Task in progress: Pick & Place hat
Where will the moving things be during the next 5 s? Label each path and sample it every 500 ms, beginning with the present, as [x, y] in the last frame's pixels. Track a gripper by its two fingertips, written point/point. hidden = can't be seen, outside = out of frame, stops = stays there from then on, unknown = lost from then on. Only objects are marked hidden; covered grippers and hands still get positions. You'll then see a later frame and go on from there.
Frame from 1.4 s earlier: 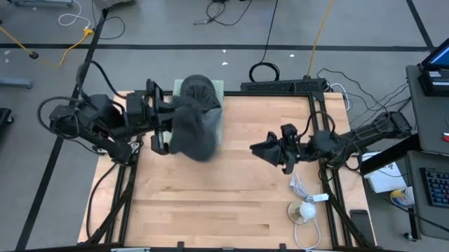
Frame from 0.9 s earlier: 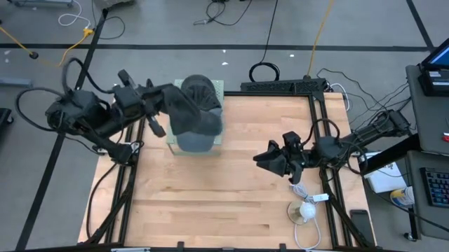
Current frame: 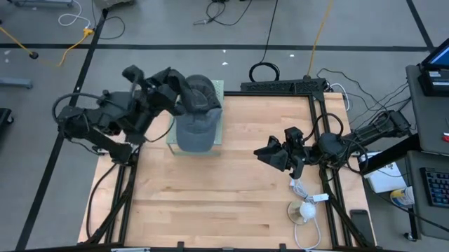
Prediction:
black cap: [180, 90] [185, 90] [191, 89] [196, 90] [198, 93] [198, 98] [198, 101] [197, 102] stops
robot's left gripper: [171, 67]/[172, 68] [180, 56]/[181, 57] [185, 54]/[185, 55] [187, 64]/[188, 64] [192, 77]/[192, 78] [196, 94]/[197, 95] [198, 102]/[198, 103] [193, 103]/[195, 112] [192, 102]/[195, 114] [192, 108]/[195, 119] [188, 110]/[191, 121]

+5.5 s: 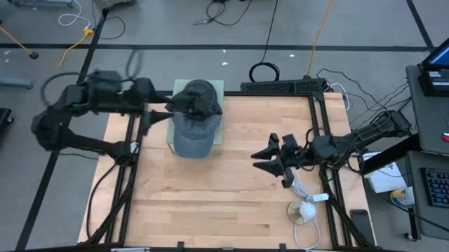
robot's left gripper: [174, 101]/[176, 114] [159, 105]/[161, 117] [165, 117]/[165, 130] [166, 123]/[166, 135] [169, 128]/[170, 139] [169, 126]/[171, 137] [171, 125]/[173, 136] stops
robot's right gripper: [253, 163]/[251, 156] [253, 169]/[251, 161] [267, 170]/[265, 163] [280, 163]/[278, 157] [280, 151]/[279, 144] [279, 146]/[279, 139] stops

